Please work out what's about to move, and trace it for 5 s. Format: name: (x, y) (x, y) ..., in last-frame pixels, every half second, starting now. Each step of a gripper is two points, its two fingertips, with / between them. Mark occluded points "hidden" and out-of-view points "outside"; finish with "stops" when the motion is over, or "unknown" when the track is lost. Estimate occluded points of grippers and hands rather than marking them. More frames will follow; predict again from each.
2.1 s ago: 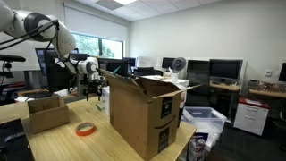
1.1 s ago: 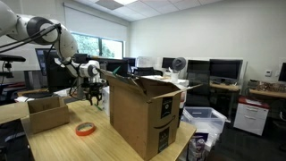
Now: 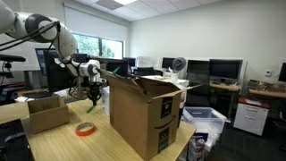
green pen: (91, 108) (82, 105) (75, 104) (72, 106) (74, 103) (87, 98) (98, 93) (99, 90) (101, 87) (102, 85) (103, 84)
gripper: (95, 105)/(94, 105) (87, 102)/(86, 101) (82, 100)/(81, 100) (78, 102)/(77, 102) (81, 99)/(80, 98) (90, 88)/(89, 88) (103, 89)/(102, 89) (107, 91)/(106, 91) (109, 89)/(109, 89) (113, 88)/(112, 88) (113, 87)/(112, 87)

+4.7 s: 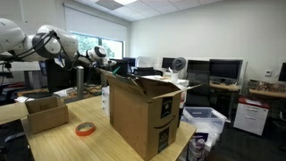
green pen: (102, 84) (104, 83) (104, 83) (105, 81) (107, 72) (106, 64) (99, 64) (91, 64) (86, 63) (81, 62) (80, 67)
gripper: (113, 87)/(113, 88) (113, 86)/(112, 86) (111, 86)/(111, 86) (109, 86)/(109, 86) (117, 78)/(117, 78) (121, 72)/(121, 72) (114, 74)/(114, 74) (105, 71)/(104, 71) (96, 69)/(95, 70) (94, 67)/(93, 68) (93, 68)/(92, 68)

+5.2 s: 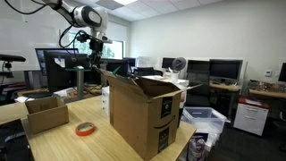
green pen: (80, 70) (83, 81) (86, 89) (90, 91) (95, 91) (98, 89) (101, 88) (102, 87) stops
white mini drawer unit: (112, 101) (112, 101) (112, 101) (113, 101) (116, 100) stops
gripper: (93, 71)/(93, 71) (94, 82)/(94, 81) (97, 88)/(97, 87) (103, 88)/(102, 88) (106, 88)/(106, 88) (109, 87)/(109, 87) (113, 87)/(113, 87) (117, 88)/(117, 88) (120, 88)/(120, 88) stops

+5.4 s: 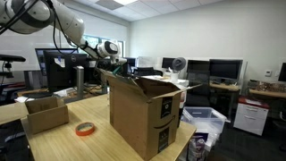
white mini drawer unit: (118, 99) (115, 99) (112, 99) (108, 100) stops
gripper: (119, 88)/(122, 88) (116, 88)/(118, 88) (115, 89)/(115, 89) (113, 89)/(111, 89) (111, 87)/(107, 87) (111, 82)/(107, 81) (114, 74)/(110, 73) (107, 70)/(103, 68) (94, 74)/(88, 71) (87, 81)/(82, 80) (80, 92)/(78, 91)

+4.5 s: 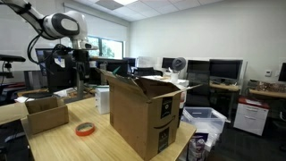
gripper: (87, 82)/(82, 80) (80, 94)/(78, 92) (77, 101)/(76, 98) (77, 101)/(76, 98) (76, 106)/(74, 103) (72, 115)/(72, 110) (75, 120)/(75, 114) (80, 124)/(80, 118) (84, 126)/(83, 120) (84, 128)/(83, 123) (84, 127)/(84, 125)

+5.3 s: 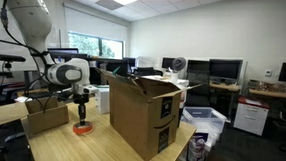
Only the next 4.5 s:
orange tape roll: (83, 127) (82, 113) (86, 99) (89, 95) (95, 90) (101, 84) (102, 85) (103, 86) stops
gripper: (82, 125)/(82, 124) (82, 112)/(82, 112) (85, 98)/(85, 98) (87, 94)/(87, 94) (93, 91)/(93, 91) (100, 84)/(99, 84) (99, 86)/(99, 86) (100, 87)/(100, 86) (102, 86)/(102, 86) (104, 86)/(104, 86)

